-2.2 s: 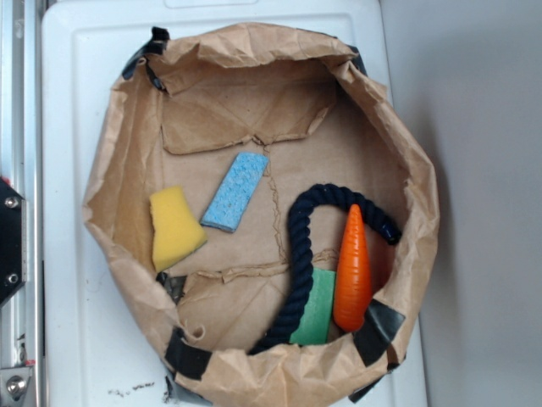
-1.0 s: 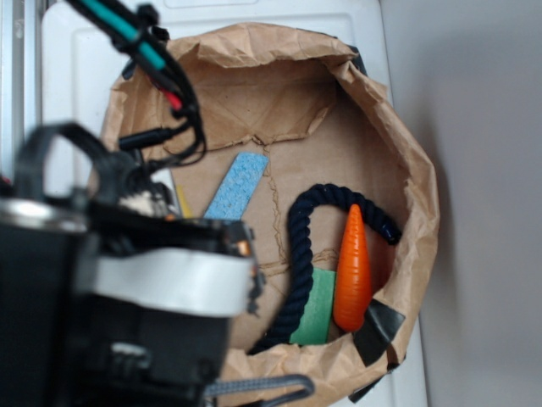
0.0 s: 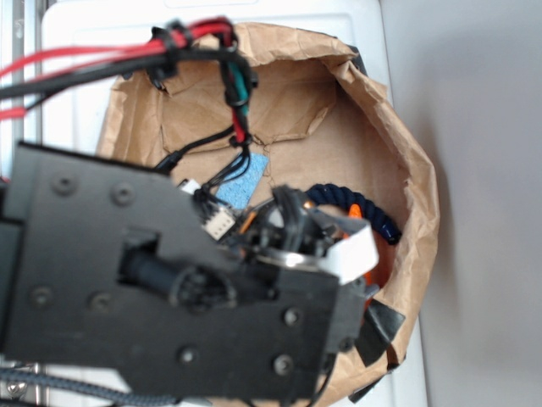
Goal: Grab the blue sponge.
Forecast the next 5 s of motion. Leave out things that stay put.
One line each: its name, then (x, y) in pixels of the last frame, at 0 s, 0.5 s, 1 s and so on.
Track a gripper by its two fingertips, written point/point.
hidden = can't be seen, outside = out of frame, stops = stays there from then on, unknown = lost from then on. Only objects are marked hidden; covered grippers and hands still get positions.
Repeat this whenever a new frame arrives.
dark blue rope: (315, 253) (315, 253) (315, 253) (315, 253) (315, 253) (315, 253) (315, 253) (310, 256) (306, 259) stops
robot's right gripper: (197, 223)/(263, 290) (197, 223)/(264, 289) (218, 186)/(289, 236) (219, 177)/(281, 228) (245, 171)/(306, 214) (242, 177)/(302, 221) (242, 178)/(302, 221) (238, 166)/(296, 210) (248, 137)/(306, 178) (240, 132)/(295, 172) (236, 132)/(288, 173)

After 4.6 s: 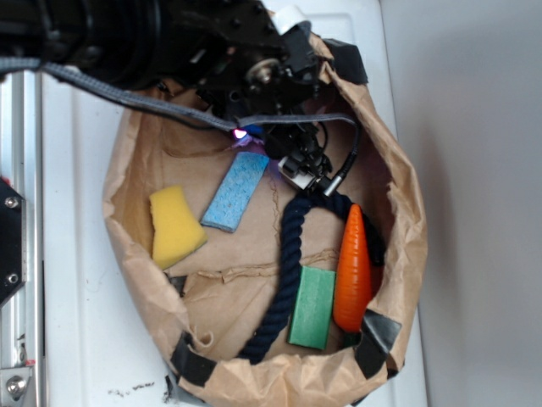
blue sponge: (235, 192) (235, 191) (235, 190) (235, 190) (232, 199) (232, 199) (232, 199) (232, 199) (228, 200) (216, 205) (231, 210)
robot's right gripper: (239, 132)/(293, 172) (236, 133)/(286, 173) (248, 141)/(274, 161) (258, 148)/(273, 159) (252, 148)/(274, 162) (229, 105)/(281, 140) (199, 97)/(265, 130) (210, 129)/(278, 149) (199, 162)/(267, 180) (171, 168)/(240, 184) (204, 190)/(257, 200)

